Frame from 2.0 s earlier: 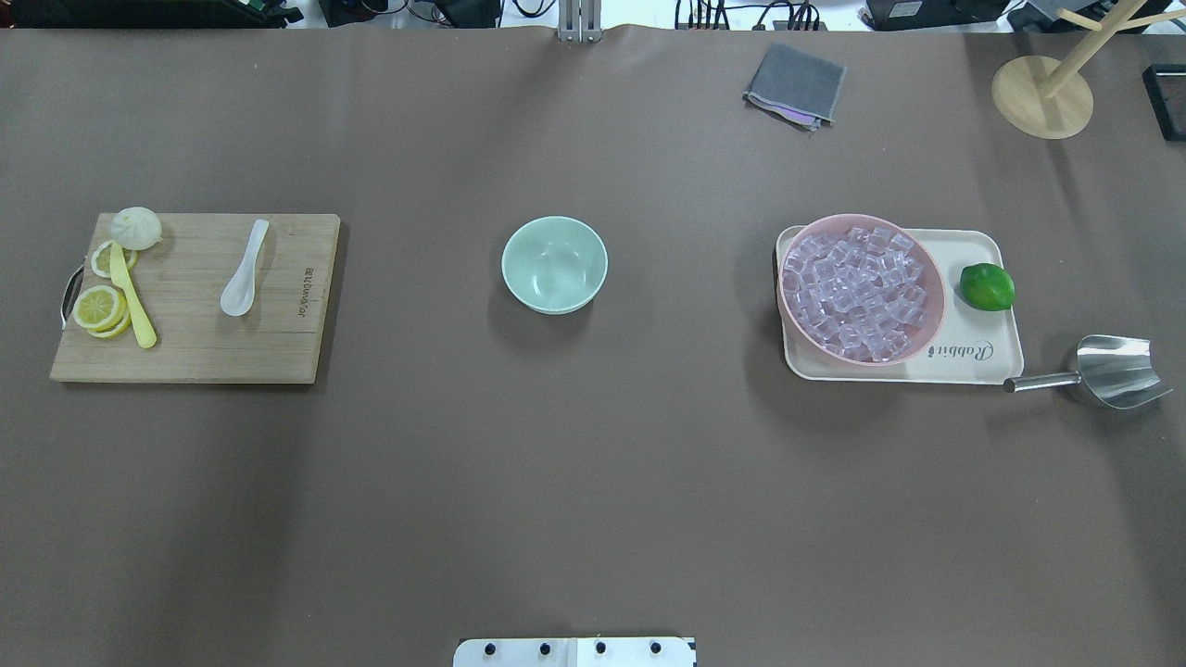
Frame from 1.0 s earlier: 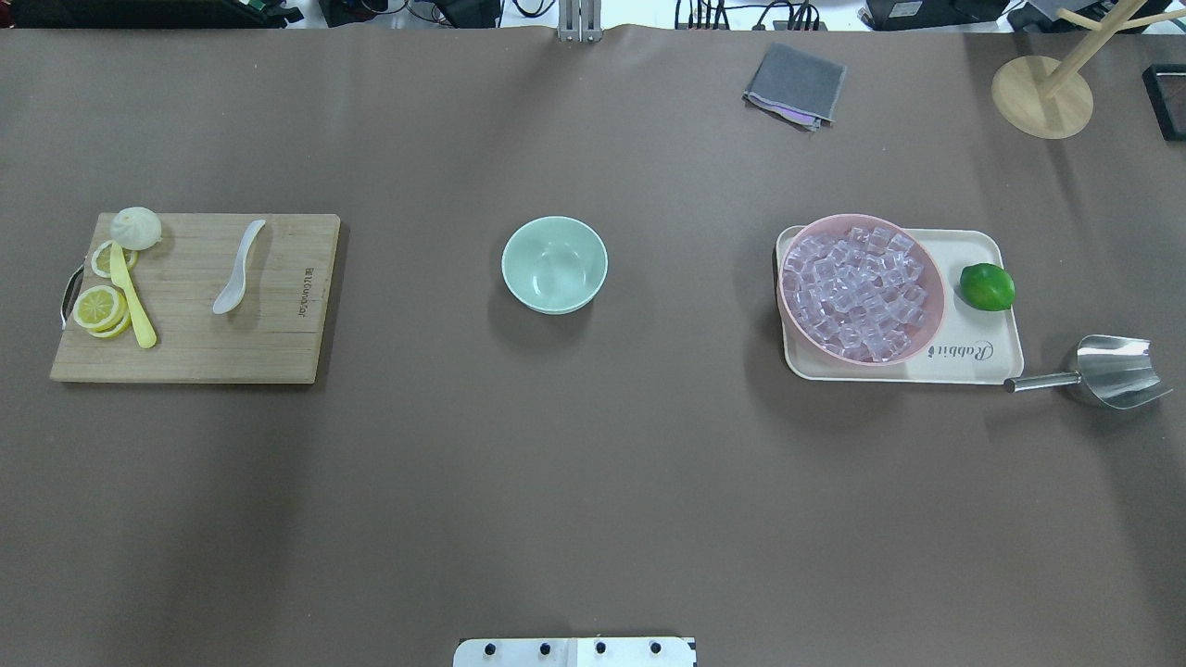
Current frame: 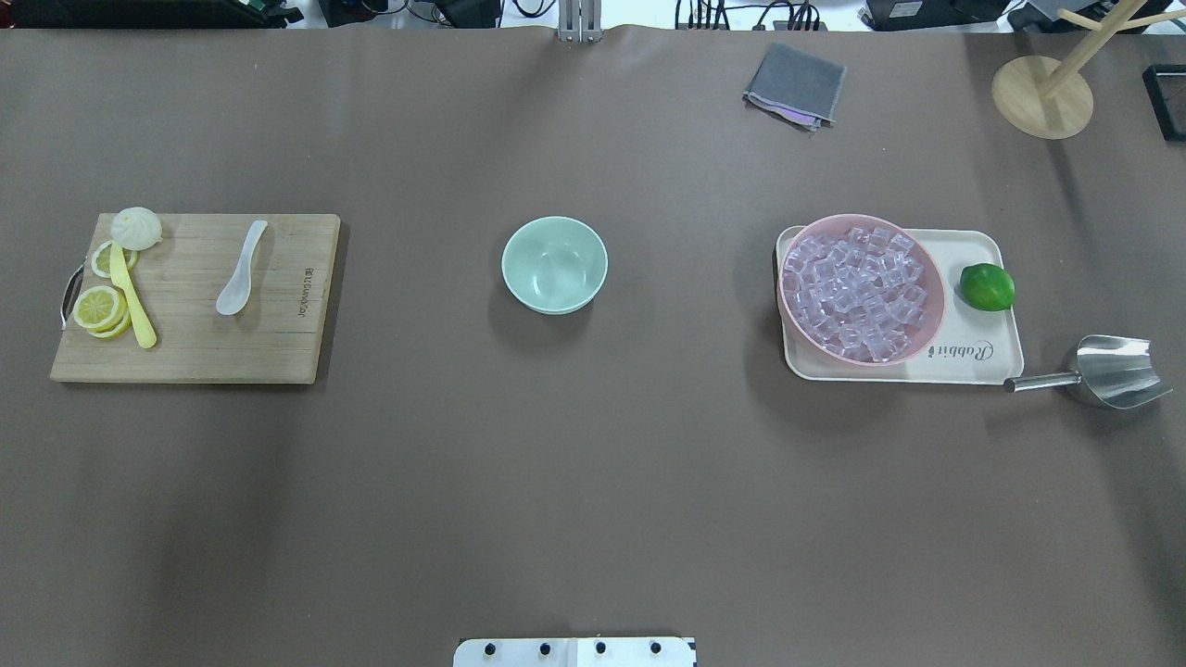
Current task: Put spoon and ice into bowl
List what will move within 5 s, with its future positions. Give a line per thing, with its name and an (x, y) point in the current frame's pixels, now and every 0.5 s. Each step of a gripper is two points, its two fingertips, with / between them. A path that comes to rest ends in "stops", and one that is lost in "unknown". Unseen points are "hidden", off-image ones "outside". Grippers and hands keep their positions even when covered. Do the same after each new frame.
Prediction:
white ceramic spoon: (239, 271) (239, 271) (239, 271) (239, 271) (239, 271) (239, 271) (239, 271) (250, 269) (291, 248) (392, 239) (484, 235)
robot's left gripper: outside outside outside/(34, 212) (128, 211)/(186, 226) (193, 237)/(255, 245) (216, 255)/(271, 265) (239, 262)/(266, 267) (254, 261)/(266, 263) (294, 235)/(306, 236) (386, 215)/(399, 213) (482, 224)/(495, 220)
robot's right gripper: outside (1162, 234)/outside (977, 226)/(1038, 207) (909, 242)/(982, 229) (873, 255)/(948, 251) (867, 259)/(943, 256) (866, 260)/(941, 256) (866, 260)/(941, 256) (867, 264)/(942, 258) (859, 264)/(932, 252) (852, 267)/(923, 255)

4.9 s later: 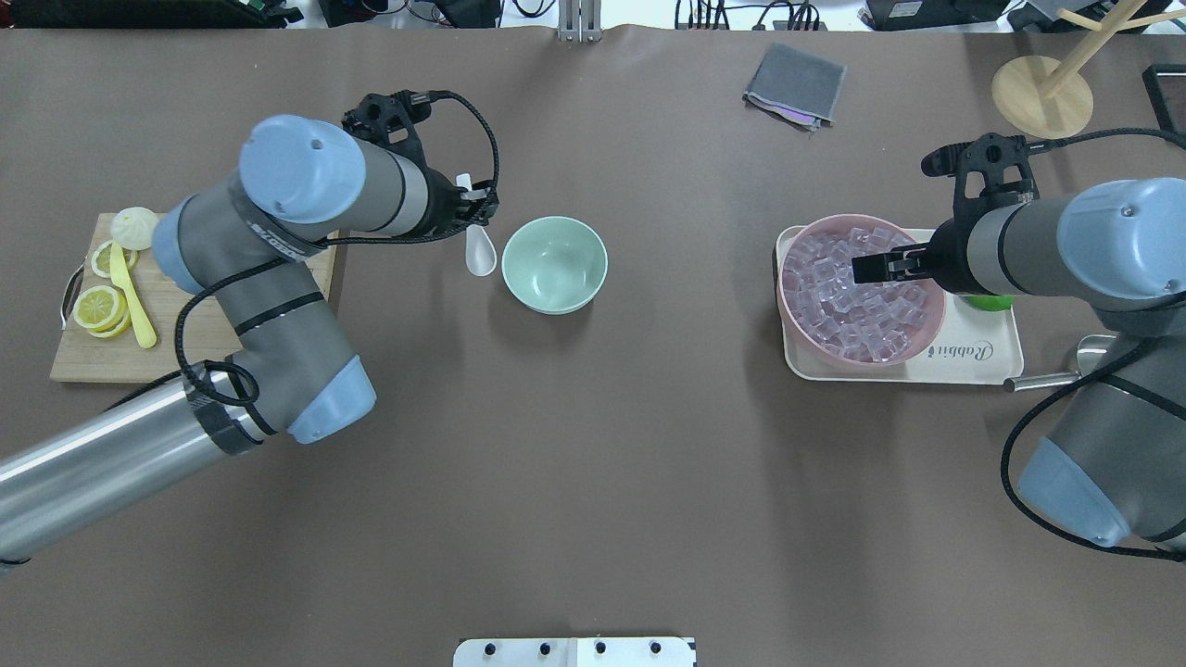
white ceramic spoon: (476, 232) (527, 254) (537, 256) stops
robot's left gripper: (468, 221)/(481, 217) (521, 243)/(533, 239) (527, 259)/(552, 252) (457, 248)/(528, 242) (351, 216)/(422, 223) (342, 215)/(413, 223) (340, 216)/(411, 224) (339, 218)/(410, 226) (340, 218)/(411, 226) (283, 177)/(355, 191) (76, 95)/(145, 125)
robot's right gripper: (853, 266)/(924, 254) (840, 267)/(911, 255) (834, 274)/(906, 264) (845, 283)/(914, 273) (853, 311)/(909, 300) (854, 329)/(898, 319) (853, 337)/(883, 329) (852, 340)/(881, 332) (853, 329)/(870, 325) (797, 286)/(814, 282) (724, 263)/(741, 259)

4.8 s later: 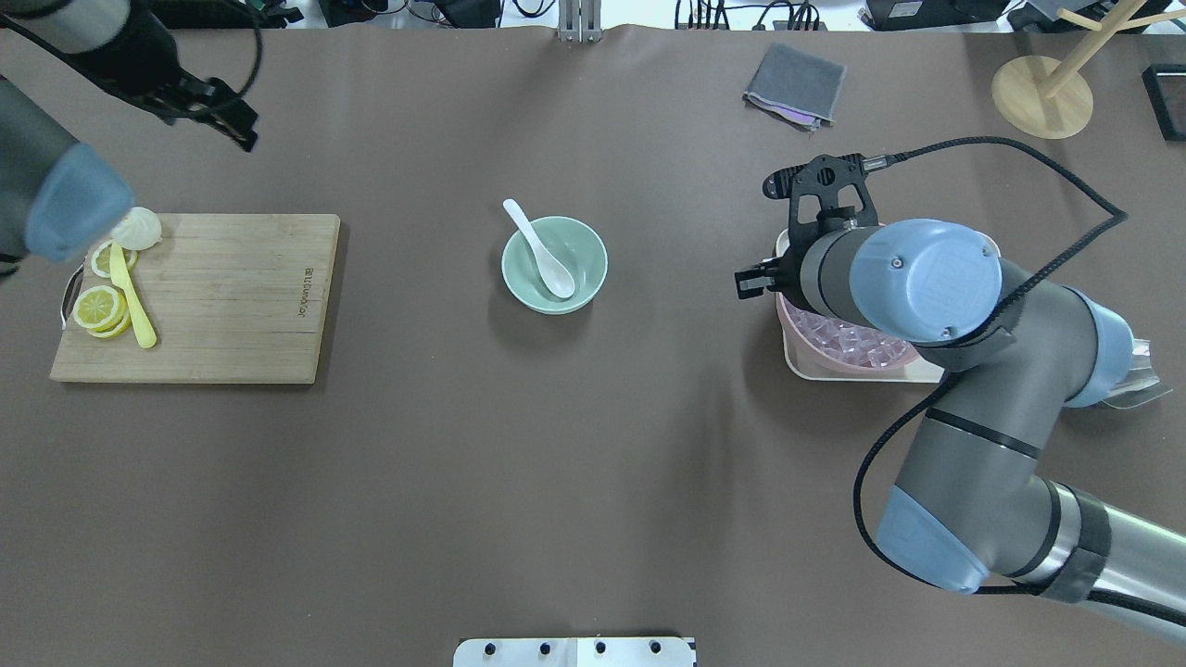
robot's left gripper: (179, 121)/(250, 146) outside/(20, 129) outside outside outside outside outside outside outside outside outside
robot's right gripper: (758, 270)/(775, 266) (671, 257)/(689, 254) (596, 247)/(613, 247) (560, 264)/(577, 264) (539, 268)/(587, 270) (531, 238)/(599, 251) (606, 209)/(677, 221) (799, 186)/(872, 185) (1085, 225)/(1161, 209) outside outside

